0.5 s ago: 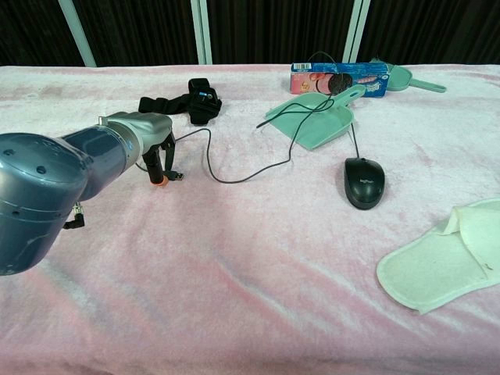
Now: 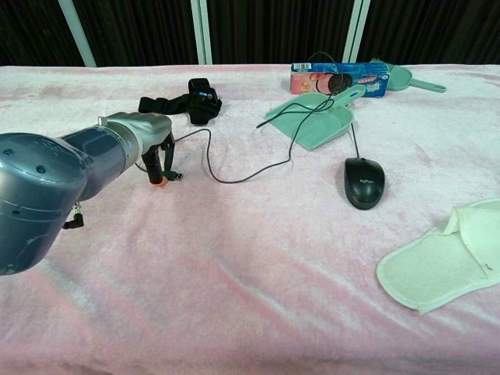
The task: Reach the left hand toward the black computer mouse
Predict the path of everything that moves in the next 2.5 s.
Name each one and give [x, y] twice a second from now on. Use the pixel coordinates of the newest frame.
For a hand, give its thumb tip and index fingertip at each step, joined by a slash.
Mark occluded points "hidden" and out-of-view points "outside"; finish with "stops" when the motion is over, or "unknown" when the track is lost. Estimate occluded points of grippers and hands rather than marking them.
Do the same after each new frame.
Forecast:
black mouse cable with USB plug: [250, 145] [250, 145] [252, 144] [258, 141] [287, 125] [311, 125]
five-fingered robot hand: [164, 180]/[166, 173] [163, 180]/[166, 173] [170, 177]/[172, 170] [186, 166]/[188, 160] [236, 127]/[239, 118] [285, 116]/[288, 108]

